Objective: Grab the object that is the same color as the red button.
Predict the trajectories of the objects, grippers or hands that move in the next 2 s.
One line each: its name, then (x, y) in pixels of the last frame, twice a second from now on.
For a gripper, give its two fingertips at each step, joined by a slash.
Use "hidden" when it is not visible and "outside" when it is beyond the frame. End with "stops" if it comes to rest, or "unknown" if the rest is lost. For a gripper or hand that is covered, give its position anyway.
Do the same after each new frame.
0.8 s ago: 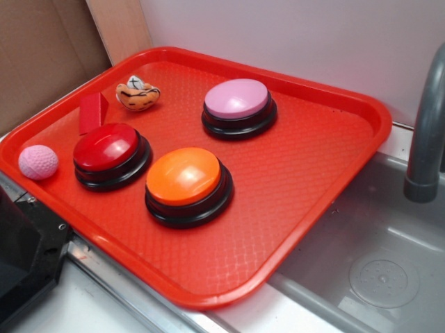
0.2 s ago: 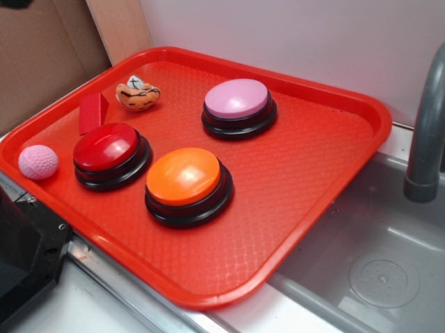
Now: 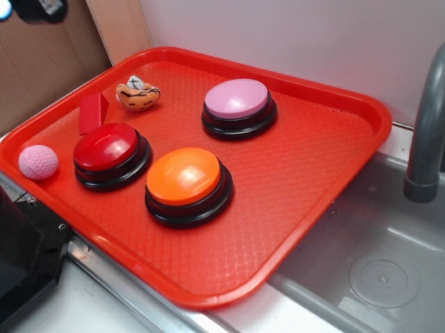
red triangular block: (93, 113) (93, 113) (94, 114) (99, 110) (102, 107)
small plush tiger: (138, 95) (138, 95) (138, 93) (139, 84) (142, 77)
robot's right gripper: (5, 26)/(49, 27) (42, 80)/(90, 74) (70, 116)/(114, 108) (89, 122)/(130, 113) (93, 118)/(124, 112)

